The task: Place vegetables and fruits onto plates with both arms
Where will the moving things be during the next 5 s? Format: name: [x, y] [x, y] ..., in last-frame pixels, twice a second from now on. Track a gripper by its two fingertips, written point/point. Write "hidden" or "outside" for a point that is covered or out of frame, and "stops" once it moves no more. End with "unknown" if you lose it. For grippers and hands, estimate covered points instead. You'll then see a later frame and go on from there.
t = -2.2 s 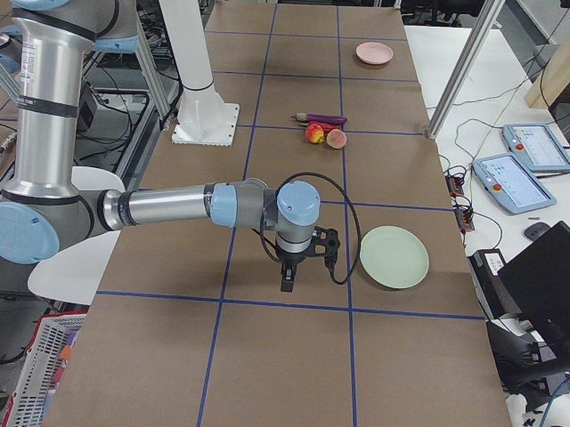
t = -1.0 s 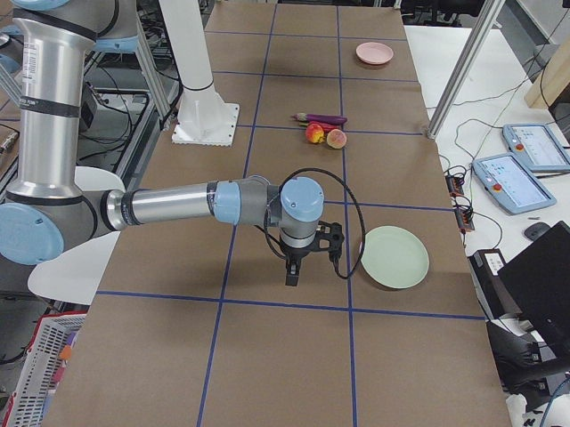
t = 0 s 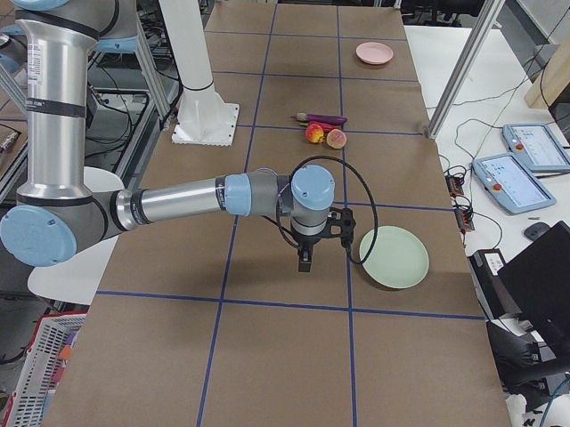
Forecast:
purple eggplant: [322, 119] [322, 119] [322, 119] [322, 119] [322, 119] [322, 119] [322, 119] [322, 119] [327, 112] [334, 102] [342, 91]
robot's left gripper: outside/[338, 1] [344, 13]/[340, 22] [336, 38]/[333, 46] [330, 58]/[328, 67] [325, 85]/[323, 94] [318, 101]/[315, 111] [316, 110]/[312, 120] [315, 112]/[311, 123] [312, 118]/[311, 122] [321, 107]/[320, 111] [337, 86]/[337, 90]
robot's right gripper: [305, 234]/[304, 265] [307, 232]/[306, 263] [310, 227]/[311, 257] [314, 222]/[316, 252] [317, 220]/[319, 250] [317, 220]/[319, 250] [317, 220]/[319, 250] [317, 219]/[319, 249] [318, 219]/[320, 249] [336, 197]/[338, 226] [351, 156]/[352, 180]

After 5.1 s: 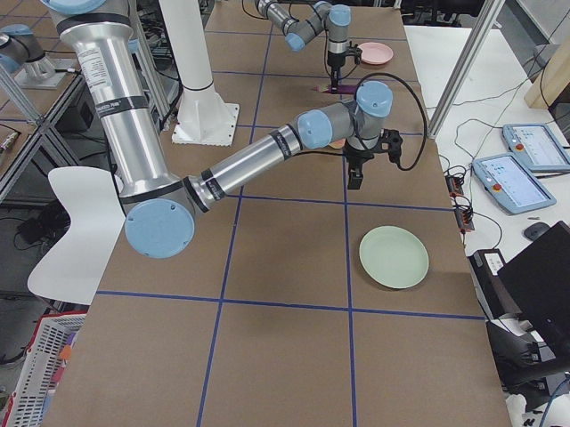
purple eggplant: [343, 89] [364, 61] [381, 38] [386, 27] [382, 34] [378, 42] [374, 48] stops
robot's left gripper: [340, 82]/[340, 86] [358, 58]/[358, 62] [373, 36]/[372, 41] [378, 26]/[377, 31] [373, 39]/[371, 44] [368, 42]/[365, 47] [372, 35]/[365, 48] [375, 34]/[368, 47] stops
robot's right gripper: [353, 151]/[353, 174] [354, 129]/[353, 148] [356, 122]/[354, 139] [354, 119]/[353, 134] [351, 116]/[349, 131] [349, 115]/[348, 129] [347, 115]/[345, 130] [343, 121]/[342, 134] [341, 127]/[340, 140] [338, 133]/[338, 146] [335, 133]/[335, 145]

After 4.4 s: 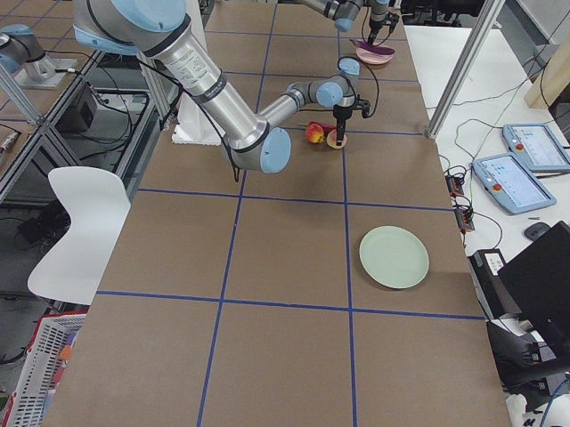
red chili pepper: [322, 127] [322, 127] [322, 127] [322, 127] [322, 127] [322, 127] [322, 127] [322, 127] [323, 126] [326, 124] [335, 115]
pink-yellow peach: [337, 139] [339, 137] [341, 134] [367, 138] [394, 142] [406, 167] [417, 192] [418, 207] [416, 218] [412, 228] [404, 234]
robot's left gripper: [375, 34]/[369, 48] [376, 34]/[370, 47] [376, 35]/[371, 48] [372, 48]/[370, 59] [356, 73]/[357, 83] [338, 94]/[340, 105] [331, 113]/[333, 124] [332, 120]/[333, 130] [328, 125]/[329, 133] [326, 128]/[327, 133] [343, 116]/[344, 119]
robot's right gripper: [339, 132]/[338, 145] [336, 133]/[336, 146] [340, 129]/[339, 141] [362, 120]/[361, 133] [392, 134]/[394, 148] [406, 158]/[412, 172] [412, 184]/[420, 199] [414, 200]/[423, 215] [412, 213]/[421, 229] [408, 221]/[418, 237] [398, 228]/[407, 244]

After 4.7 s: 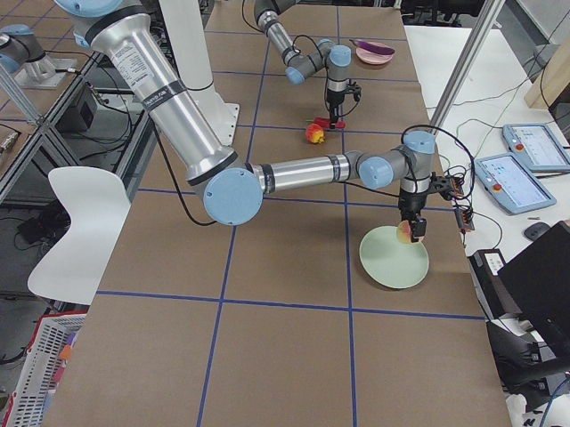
red chili pepper: [328, 123] [342, 108] [357, 93] [370, 76] [379, 53] [377, 50] [374, 49] [373, 52] stops
pink-yellow peach: [410, 232] [400, 235] [389, 238] [382, 240] stops
robot's left gripper: [332, 124]/[333, 128] [352, 107]/[352, 111] [364, 94]/[365, 98] [374, 80]/[375, 83] [382, 56]/[382, 60] [379, 47]/[377, 52] [375, 48]/[374, 52] [375, 49]/[373, 54] [377, 45]/[374, 58] [382, 39]/[379, 53] [384, 37]/[380, 52]
robot's right gripper: [405, 225]/[414, 241] [392, 229]/[400, 245] [382, 230]/[390, 246] [382, 211]/[390, 231] [378, 175]/[383, 196] [364, 144]/[365, 164] [353, 125]/[351, 143] [345, 122]/[344, 140] [336, 122]/[335, 139] [323, 120]/[320, 136] [319, 124]/[315, 138]

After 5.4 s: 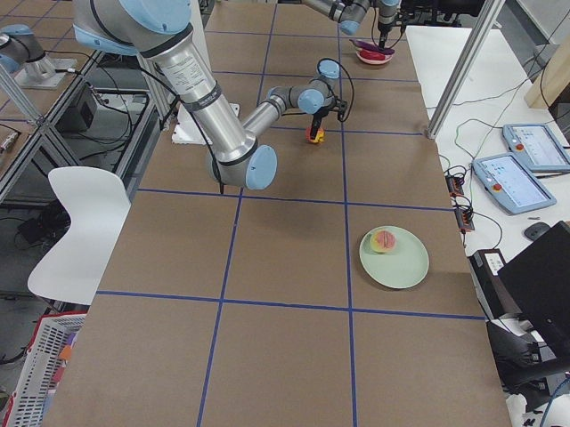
red-yellow pomegranate: [314, 133] [315, 133] [322, 135] [343, 141] [364, 147] [386, 169] [405, 203] [405, 237] [405, 264] [402, 267] [400, 270]
robot's left gripper: [384, 37]/[380, 51] [385, 36]/[381, 51] [385, 36]/[381, 50] [383, 36]/[379, 50] [375, 32]/[371, 45] [363, 25]/[359, 37] [358, 16]/[354, 29] [358, 15]/[354, 27] [358, 15]/[354, 27] [359, 14]/[355, 27] [362, 4]/[357, 17]
robot's right gripper: [317, 124]/[313, 139] [317, 126]/[313, 140] [320, 122]/[316, 134] [335, 110]/[330, 123] [362, 126]/[358, 140] [391, 165]/[394, 181] [413, 208]/[420, 225] [416, 244]/[424, 262] [401, 253]/[407, 272] [401, 241]/[408, 264] [394, 210]/[400, 235]

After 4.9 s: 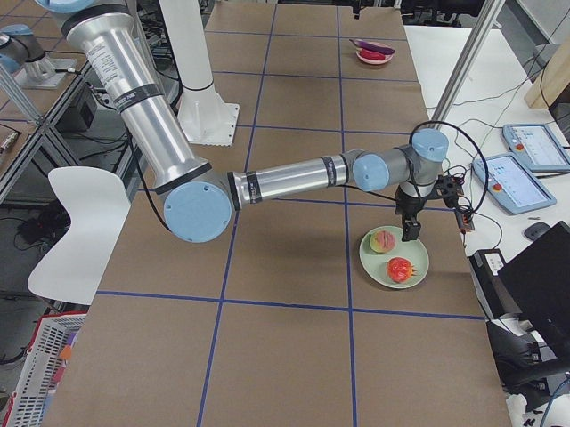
robot's left gripper: [361, 7]/[356, 20] outside/[353, 3] outside outside outside outside outside stops
robot's right gripper: [398, 216]/[405, 241] [362, 198]/[366, 225] [338, 211]/[342, 240] [322, 229]/[324, 260] [306, 253]/[305, 284] [293, 261]/[292, 292] [297, 260]/[298, 291] [303, 254]/[304, 285] [305, 253]/[305, 283] [306, 252]/[306, 282] [301, 254]/[301, 285]

